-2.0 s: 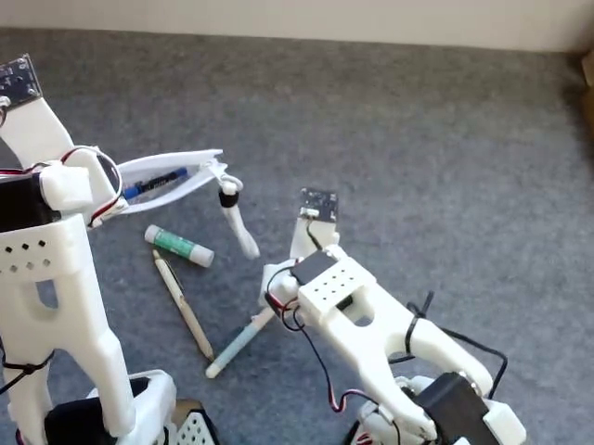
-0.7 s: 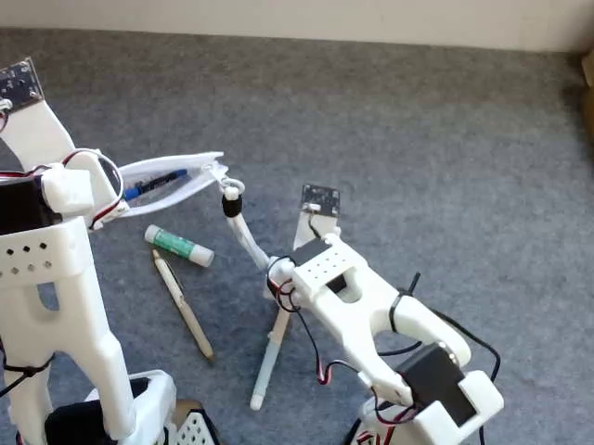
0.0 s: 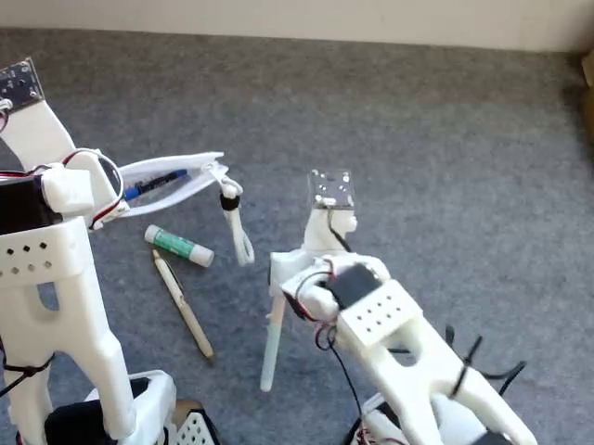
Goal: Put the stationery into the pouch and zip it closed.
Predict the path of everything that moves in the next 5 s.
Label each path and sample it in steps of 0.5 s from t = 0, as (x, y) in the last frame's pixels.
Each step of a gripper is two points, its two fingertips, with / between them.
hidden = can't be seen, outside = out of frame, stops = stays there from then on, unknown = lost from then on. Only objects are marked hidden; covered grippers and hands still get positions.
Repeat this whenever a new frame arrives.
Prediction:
white mesh zipper pouch: (161, 184) (161, 184) (161, 184) (161, 184) (161, 184) (162, 185) (162, 185) (162, 185) (162, 185) (148, 182) (115, 180)
pastel blue and pink pen: (276, 324) (269, 298) (244, 252) (202, 201) (196, 171) (193, 166) (190, 164) (185, 171) (171, 184) (156, 186) hidden
left gripper: (112, 202)/(110, 195) (112, 202)/(110, 195) (112, 202)/(110, 195) (112, 202)/(110, 195) (112, 202)/(110, 195) (113, 202)/(110, 195) (114, 202)/(112, 195) (115, 202)/(112, 195) (115, 202)/(112, 194) (102, 202)/(99, 195) (71, 204)/(67, 197)
right gripper: (275, 273)/(290, 275) (274, 241)/(291, 240) (254, 201)/(273, 199) (214, 159)/(238, 152) (215, 139)/(244, 128) (205, 139)/(232, 129) (192, 144)/(215, 134) (178, 161)/(196, 149) (176, 189)/(198, 163) (186, 214)/(220, 174) (187, 252)/(219, 217)

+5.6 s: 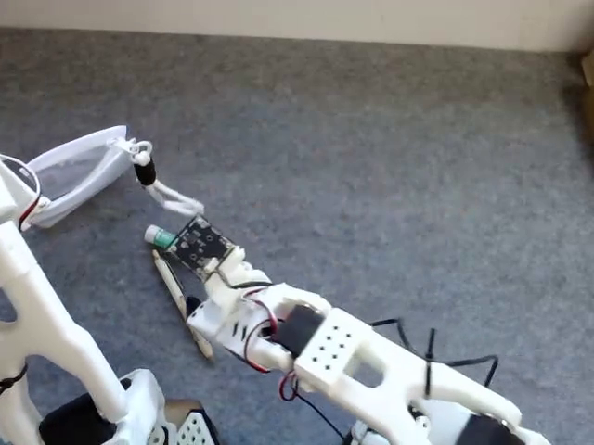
white mesh zipper pouch: (74, 176) (74, 176) (74, 176) (74, 176) (74, 176) (74, 176) (74, 176) (74, 177) (74, 177) (74, 177) (110, 165)
beige pen: (183, 305) hidden hidden hidden (237, 321) hidden hidden hidden hidden (254, 320) (251, 309)
left gripper: (34, 207)/(30, 200) (34, 207)/(30, 200) (34, 207)/(30, 200) (34, 207)/(30, 200) (34, 207)/(30, 200) (34, 207)/(30, 200) (34, 207)/(30, 200) (34, 208)/(30, 201) (34, 208)/(30, 201) (34, 208)/(30, 201) (73, 194)/(69, 187)
right gripper: (188, 299)/(219, 268) (181, 317)/(210, 290) (183, 320)/(209, 296) (197, 319)/(216, 301) (223, 314)/(233, 304) (229, 309)/(237, 301) (215, 303)/(224, 295) (213, 308)/(222, 299) (216, 301)/(224, 292) (218, 294)/(226, 286) (212, 278)/(222, 269)

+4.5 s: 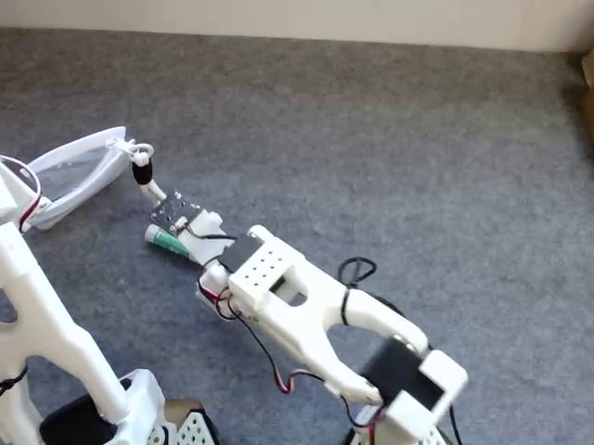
white mesh zipper pouch: (74, 177) (110, 165) (171, 169) (171, 169) (171, 171) (171, 173) (168, 176) (167, 177) stops
pastel blue and pink pen: hidden (100, 179) (160, 180) (160, 180) (160, 181) (161, 182) (159, 182) stops
beige pen: (254, 320) (251, 309) (246, 283) (241, 235) (231, 188) (219, 142) (215, 127) (226, 117) (219, 107) (196, 120) (175, 144)
left gripper: (34, 208)/(30, 201) (73, 194)/(69, 187) (124, 188)/(122, 181) (124, 189)/(122, 182) (125, 190)/(122, 183) (125, 192)/(122, 184) (121, 193)/(118, 185) stops
right gripper: (218, 294)/(226, 286) (212, 278)/(222, 269) (209, 262)/(226, 250) (218, 196)/(239, 189) (219, 149)/(243, 144) (217, 107)/(244, 103) (217, 90)/(243, 90) (223, 76)/(246, 75) (216, 66)/(240, 64) (185, 87)/(207, 82) (155, 121)/(175, 113)

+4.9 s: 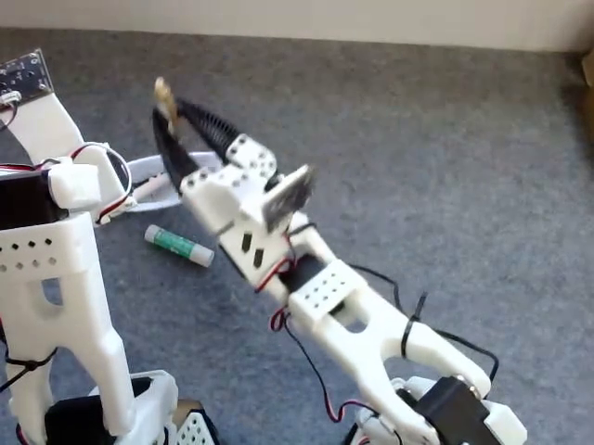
white mesh zipper pouch: (166, 181) (167, 180) (166, 178) (163, 178) (129, 179) (98, 183) (73, 187) (63, 188) stops
pastel blue and pink pen: (157, 184) (157, 184) (158, 182) (155, 183) (122, 190) (93, 195) (72, 198) hidden hidden hidden hidden
beige pen: (175, 135) (178, 176) (169, 180) (161, 182) (128, 189) (98, 195) (73, 200) (63, 204) stops
green and white glue stick: (179, 246) (179, 246) (179, 246) (179, 246) (179, 246) (179, 246) (179, 246) (179, 246) (182, 247) (197, 251) (212, 256)
blue and black pen: (146, 182) (146, 182) (146, 181) (143, 181) (114, 188) (84, 197) (59, 204) (50, 207) stops
left gripper: (120, 193)/(117, 185) (120, 193)/(117, 185) (120, 193)/(117, 185) (115, 193)/(112, 185) (82, 200)/(78, 192) (53, 208)/(49, 201) (31, 216)/(26, 210) (23, 220)/(19, 213) stops
right gripper: (155, 109)/(176, 101) (154, 170)/(168, 159) (150, 184)/(182, 151) (156, 205)/(192, 161) (180, 210)/(215, 168) (192, 202)/(228, 161) (197, 206)/(234, 165) (190, 255)/(220, 212) (182, 259)/(210, 221) (197, 263)/(219, 231) (211, 266)/(228, 242)

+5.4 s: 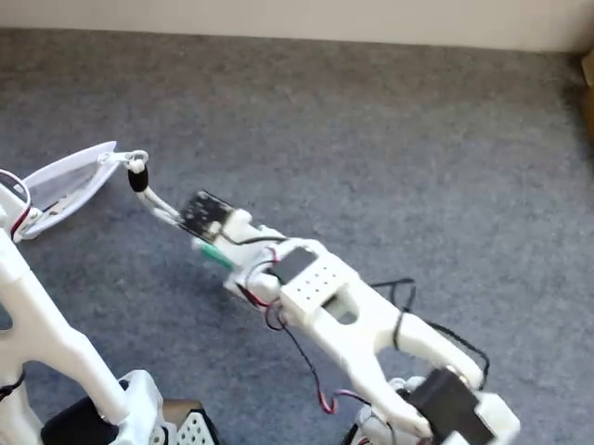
white mesh zipper pouch: (65, 188) (65, 188) (65, 188) (69, 187) (91, 178) (112, 170) (184, 160) (230, 169) (228, 178) stops
pastel blue and pink pen: hidden hidden hidden hidden hidden hidden (172, 173) (222, 177) (221, 184) stops
beige pen: (65, 204) (65, 204) (65, 204) (68, 202) (85, 192) (101, 182) (172, 175) (221, 180) (220, 186) stops
green and white glue stick: (224, 260) (274, 291) (277, 300) hidden hidden hidden (282, 244) (287, 221) (268, 185) (243, 166) (230, 158)
blue and black pen: (51, 206) (51, 206) (51, 206) (51, 206) hidden hidden (162, 173) (207, 174) stops
left gripper: (26, 220)/(21, 213) (26, 220)/(21, 213) (26, 220)/(21, 213) (31, 218)/(26, 211) (53, 208)/(49, 202) (76, 199)/(72, 192) (135, 181)/(132, 173) (176, 180)/(175, 172) (175, 186)/(175, 179) stops
right gripper: (223, 269)/(235, 250) (269, 299)/(281, 281) (266, 305)/(278, 287) (253, 294)/(265, 277) (260, 282)/(273, 266) (266, 270)/(282, 255) (261, 238)/(288, 227) (268, 211)/(299, 201) (256, 172)/(295, 160) (228, 155)/(265, 144) (209, 148)/(240, 135)

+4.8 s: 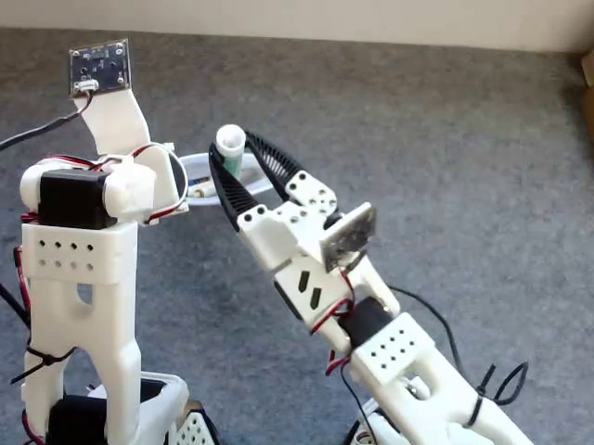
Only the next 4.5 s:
white mesh zipper pouch: (228, 179) (221, 176) (222, 180) (223, 184) (223, 184) (222, 184) (221, 184) (221, 183) (227, 182) (252, 187)
beige pen: (220, 187) (213, 187) (211, 188) (209, 189) (209, 189) (209, 189) (207, 189) (206, 189) (211, 184) hidden
green and white glue stick: (231, 156) (227, 161) (230, 173) (232, 183) (232, 183) (232, 183) (231, 183) (231, 183) (233, 183) (246, 182)
blue and black pen: (210, 178) (201, 179) (202, 179) (203, 179) (203, 179) (203, 179) (201, 179) (200, 178) (205, 173) (238, 168)
left gripper: (175, 186)/(175, 179) (168, 185)/(167, 178) (169, 188)/(168, 181) (169, 190)/(168, 183) (169, 190)/(168, 183) (169, 190)/(168, 183) (167, 190)/(166, 183) (166, 189)/(166, 181) (171, 181)/(171, 173) (201, 172)/(203, 165)
right gripper: (212, 146)/(245, 134) (205, 151)/(233, 135) (218, 165)/(250, 140) (239, 180)/(275, 150) (281, 197)/(321, 176) (281, 198)/(316, 184) (278, 199)/(304, 190) (279, 206)/(300, 201) (282, 231)/(304, 225) (276, 255)/(298, 248)

